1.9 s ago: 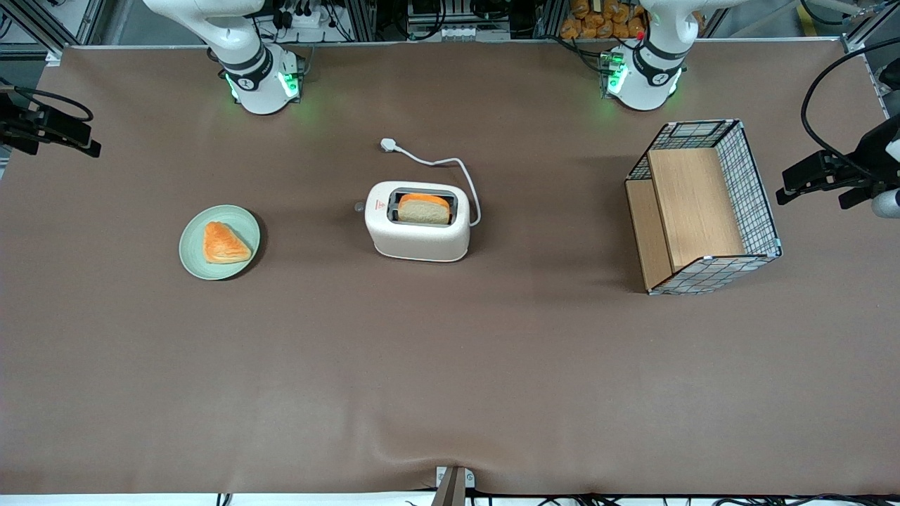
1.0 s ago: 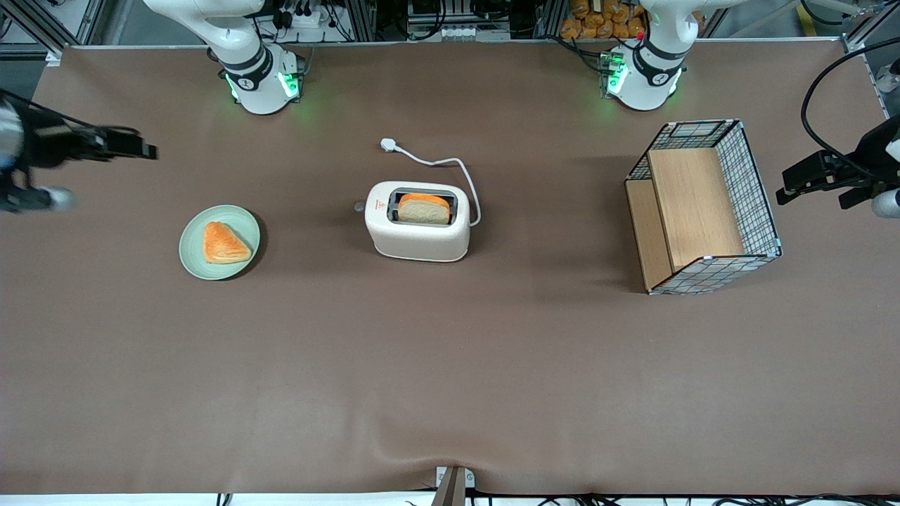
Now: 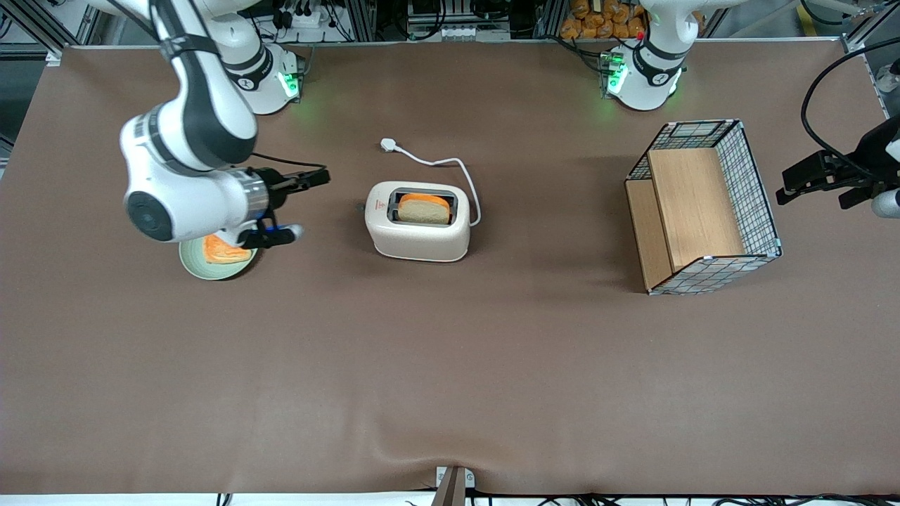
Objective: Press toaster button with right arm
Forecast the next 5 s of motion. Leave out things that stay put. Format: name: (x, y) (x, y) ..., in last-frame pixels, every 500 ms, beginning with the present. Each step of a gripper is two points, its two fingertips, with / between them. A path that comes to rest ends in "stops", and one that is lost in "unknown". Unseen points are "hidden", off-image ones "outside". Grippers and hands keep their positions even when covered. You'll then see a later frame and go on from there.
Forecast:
gripper: (290, 183)/(326, 175) (328, 193)/(339, 191) (344, 198)/(345, 198) (350, 202)/(350, 202) (355, 206)/(355, 206) (356, 206)/(356, 206) (357, 207)/(357, 207) (358, 212)/(359, 212) stops

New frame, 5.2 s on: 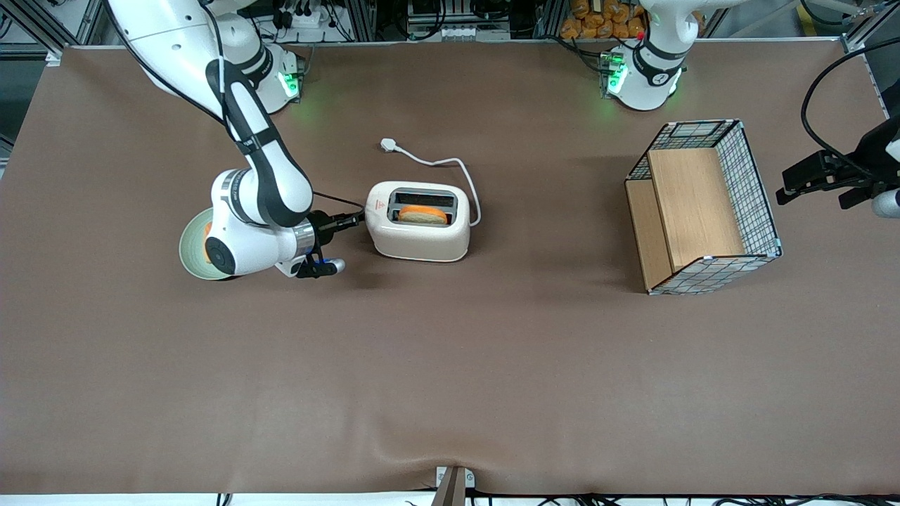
gripper: (361, 216)/(361, 216) (361, 218)/(361, 218) (357, 220)/(358, 220) (359, 219)/(359, 219) (361, 219)/(362, 219) (332, 231)/(349, 227) (282, 252)/(312, 246) (200, 270)/(242, 258) (65, 232)/(115, 222) (56, 182)/(109, 177) (52, 172)/(106, 169)

